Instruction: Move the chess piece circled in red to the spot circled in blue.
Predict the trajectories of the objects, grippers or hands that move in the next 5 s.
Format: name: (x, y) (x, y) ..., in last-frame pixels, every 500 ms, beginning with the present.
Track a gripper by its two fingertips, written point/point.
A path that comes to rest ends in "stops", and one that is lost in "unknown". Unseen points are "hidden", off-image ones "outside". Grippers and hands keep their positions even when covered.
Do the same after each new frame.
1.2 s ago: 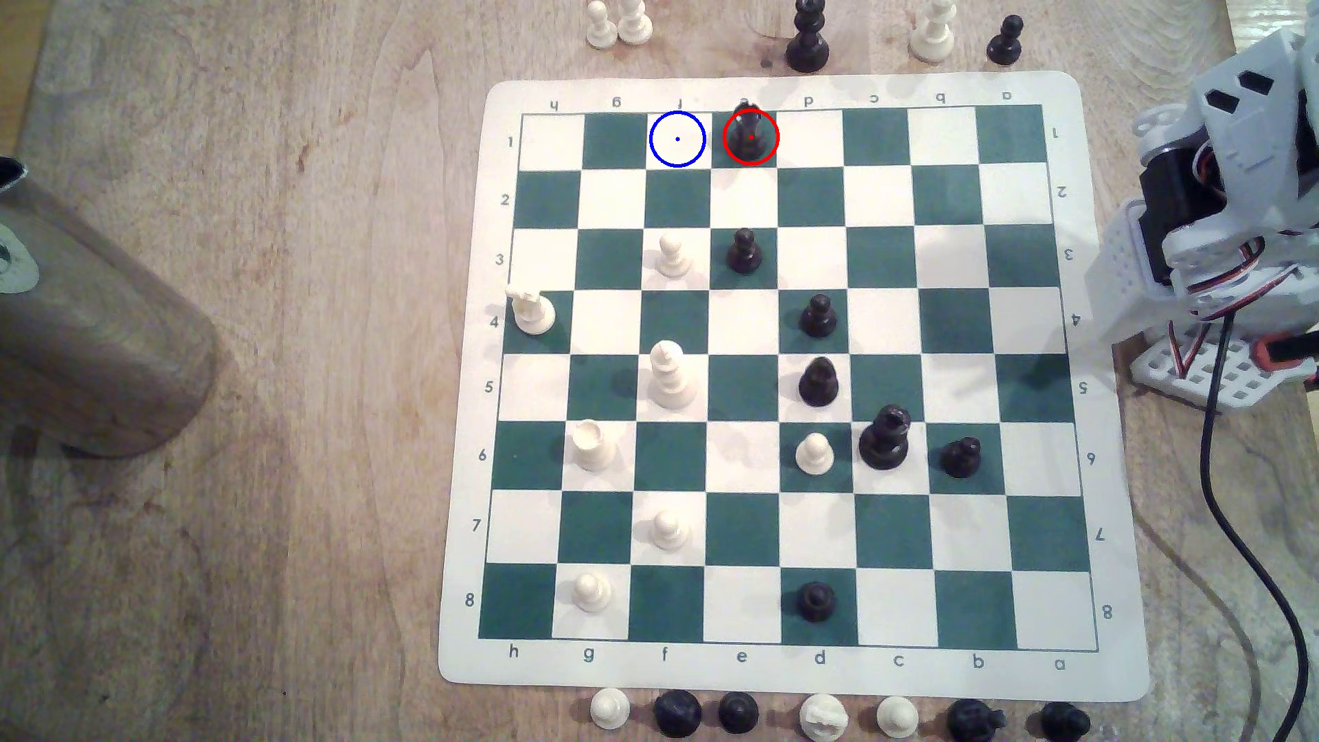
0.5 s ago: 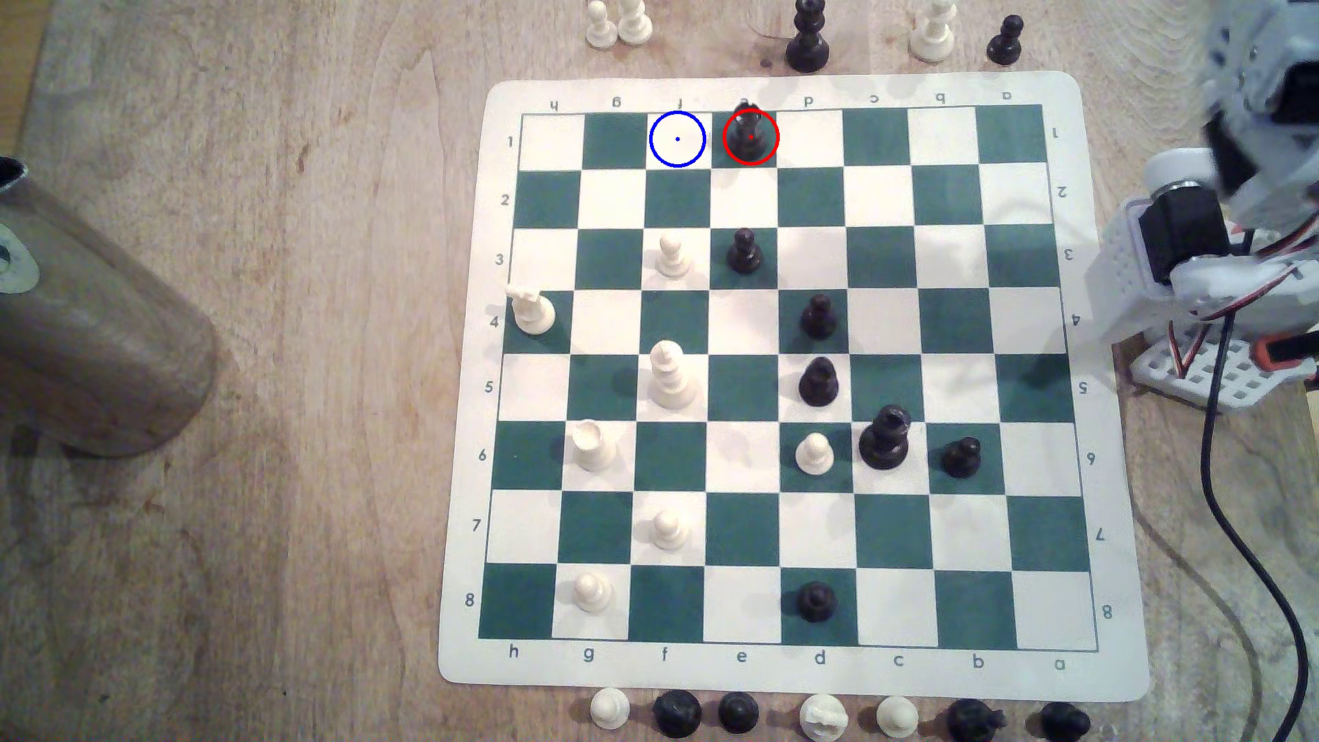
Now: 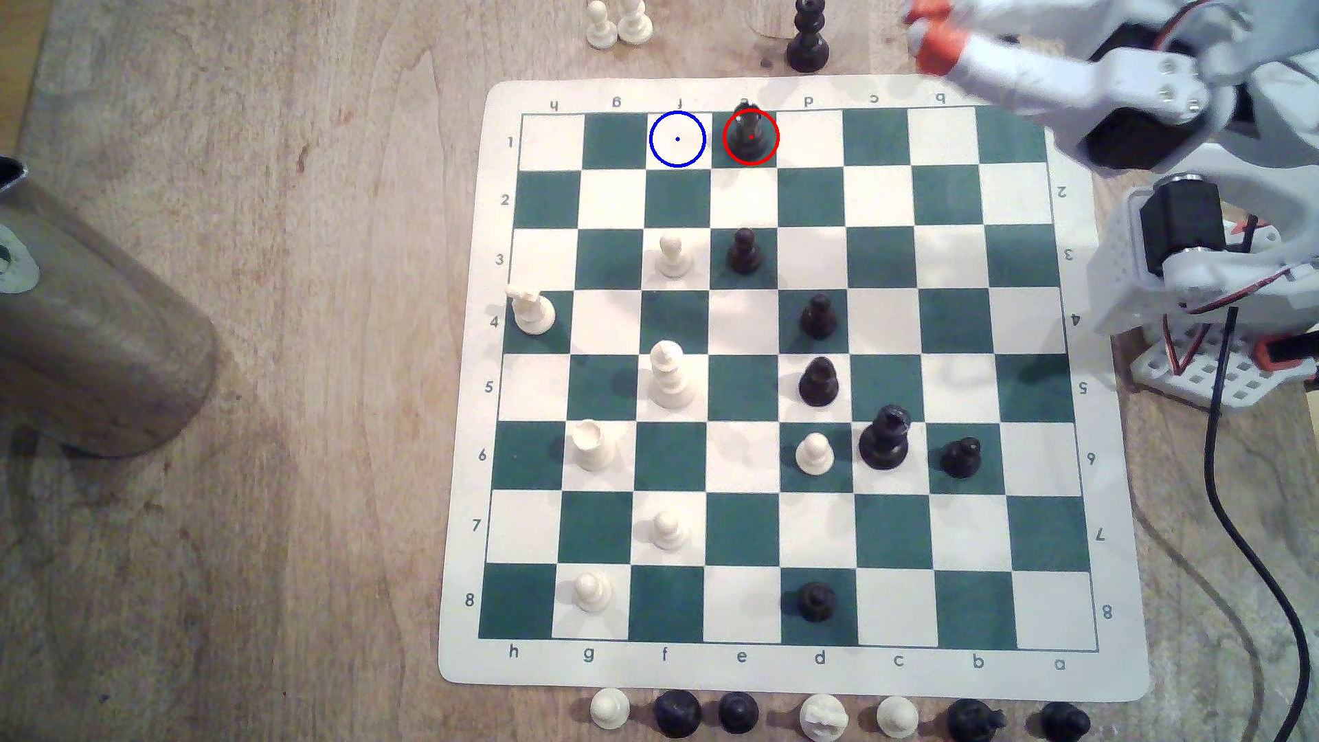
gripper: (888, 81)/(888, 79) (854, 133)/(856, 112) (834, 103)/(847, 70) (786, 129)/(801, 95) (755, 108)/(772, 75) (729, 109)/(747, 76) (732, 135)/(747, 105) (735, 141)/(748, 115) (728, 138)/(740, 116) (731, 140)/(736, 130) (741, 144)/(746, 134)

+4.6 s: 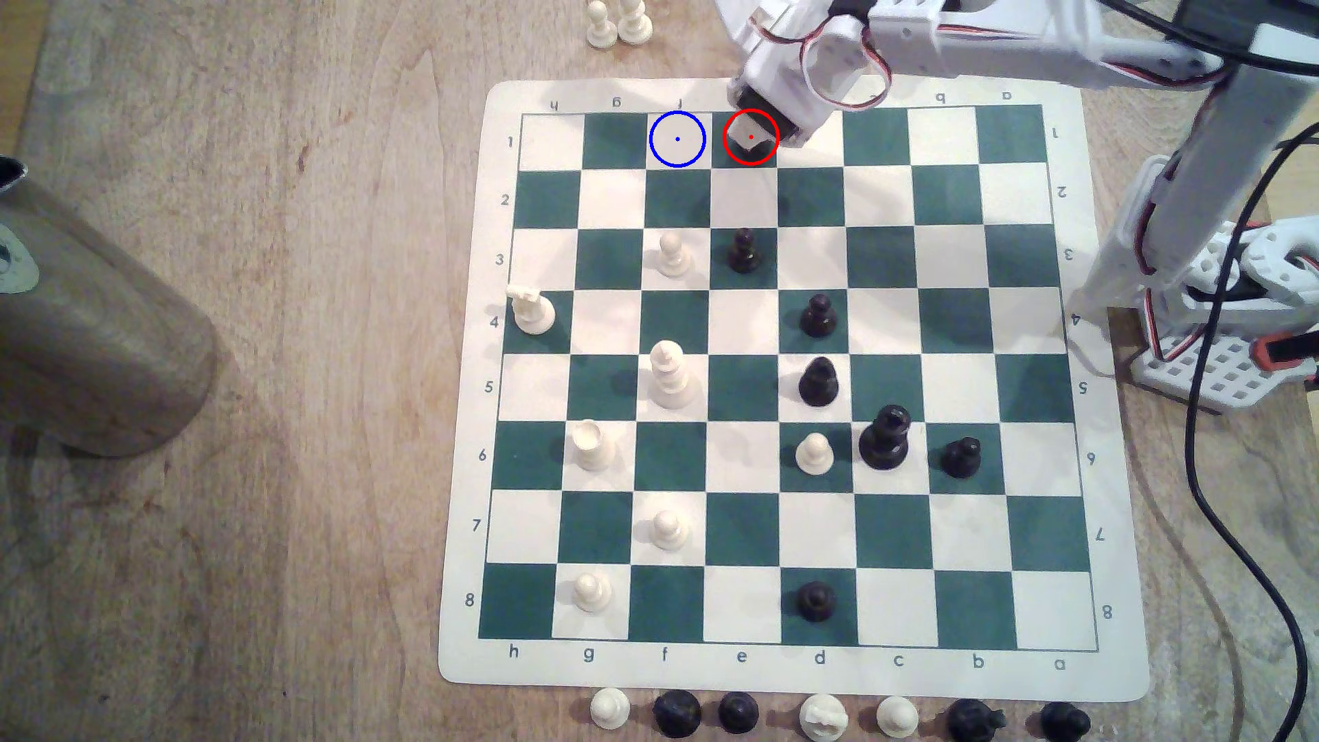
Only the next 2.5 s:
black chess piece: (750, 134) (744, 131) (722, 125) (694, 128) (682, 134) (680, 136)
gripper: (732, 137)/(737, 126) (737, 152)/(741, 142) (695, 125)/(700, 114) (674, 142)/(679, 132) (665, 148)/(670, 139) (663, 149)/(668, 139)

